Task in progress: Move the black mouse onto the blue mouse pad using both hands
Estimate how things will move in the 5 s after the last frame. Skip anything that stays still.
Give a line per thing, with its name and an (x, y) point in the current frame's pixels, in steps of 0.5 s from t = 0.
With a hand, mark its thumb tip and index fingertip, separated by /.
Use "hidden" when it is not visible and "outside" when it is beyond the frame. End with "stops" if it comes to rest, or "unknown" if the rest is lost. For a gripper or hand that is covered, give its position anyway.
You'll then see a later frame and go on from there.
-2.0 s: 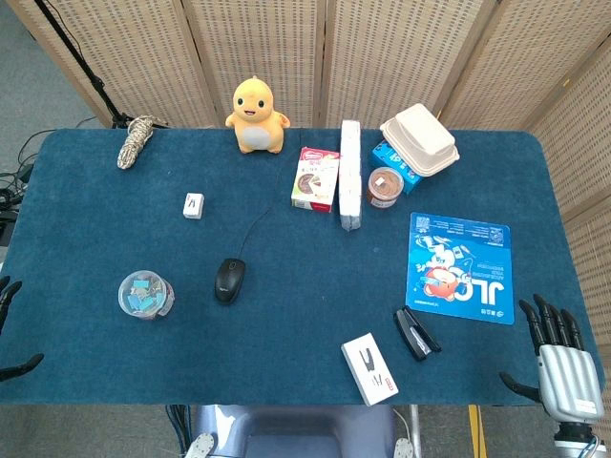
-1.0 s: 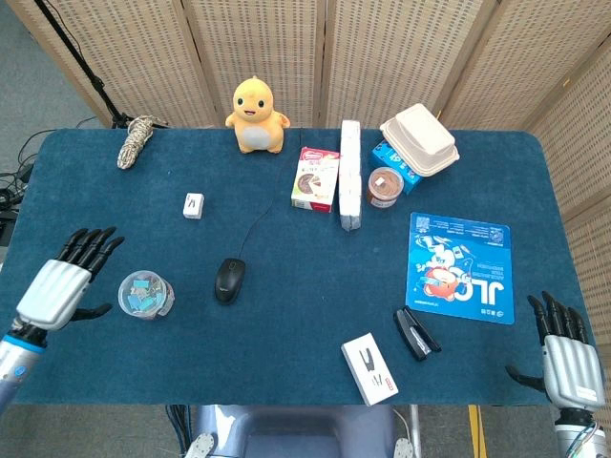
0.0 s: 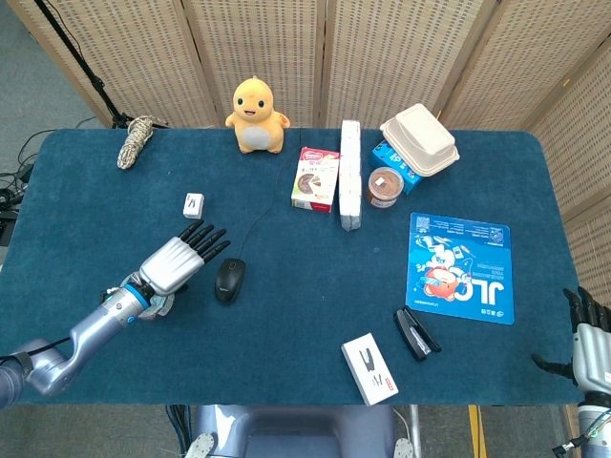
black wired mouse: (229, 280) (229, 280) (229, 279) (231, 278) (234, 275) (273, 262) (313, 267) (326, 273) stops
left robot hand: (188, 285)/(230, 242) (211, 286)/(249, 247) (230, 288)/(261, 255) (230, 293)/(253, 268) (234, 289)/(256, 261) (272, 280)/(297, 251) (315, 284)/(340, 256) (321, 276)/(345, 248) (290, 251)/(316, 216) (142, 263)/(145, 194) (69, 289)/(41, 218)
right robot hand: (532, 355)/(564, 289) (534, 355)/(567, 289) (537, 354)/(572, 288) (540, 354)/(576, 288) (539, 354)/(575, 289) (540, 355)/(577, 289) (545, 354)/(583, 289) (541, 351)/(578, 286) (529, 346)/(560, 280) (471, 312)/(483, 242) (397, 292)/(398, 225)

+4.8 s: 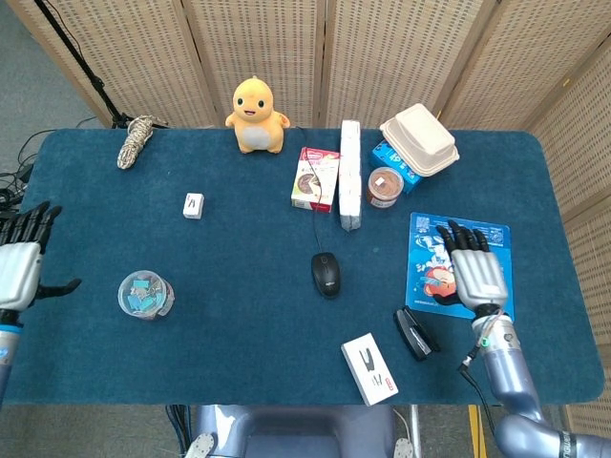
black wired mouse: (326, 274) (326, 274) (326, 274) (326, 274) (331, 270) (334, 268) (336, 262) (377, 240) (443, 239) (467, 257) (466, 267)
left robot hand: (80, 281)/(61, 208) (56, 299)/(17, 230) (43, 306)/(0, 239) (43, 305)/(0, 239) (46, 306)/(0, 238) (47, 307)/(4, 238) (49, 307)/(10, 237) (55, 308)/(21, 238) (60, 310)/(29, 239) stops
right robot hand: (434, 296)/(437, 226) (355, 287)/(354, 223) (311, 288)/(307, 226) (306, 292)/(303, 232) (328, 287)/(332, 229) (329, 283)/(336, 237) (331, 277)/(338, 238) (367, 255)/(381, 217) (429, 248)/(451, 219) (450, 262)/(477, 240) (449, 270)/(476, 251)

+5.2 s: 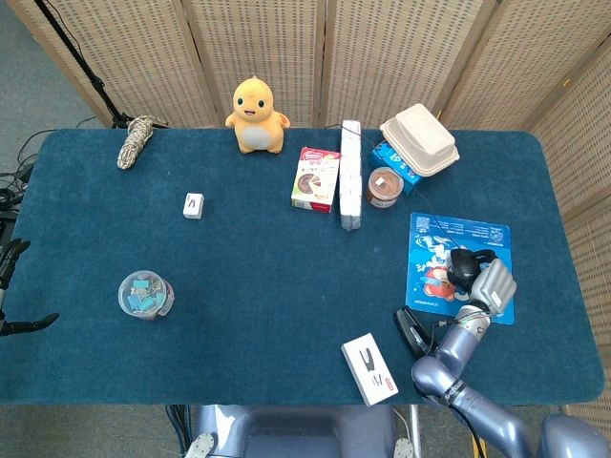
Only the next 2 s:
left robot hand: (58, 315)/(30, 241) (58, 316)/(30, 243) (57, 315)/(28, 243) (54, 321)/(24, 249) (46, 334)/(14, 263)
right robot hand: (448, 272)/(475, 253) (442, 278)/(467, 257) (438, 281)/(470, 251) (446, 290)/(479, 245) (468, 315)/(487, 254)

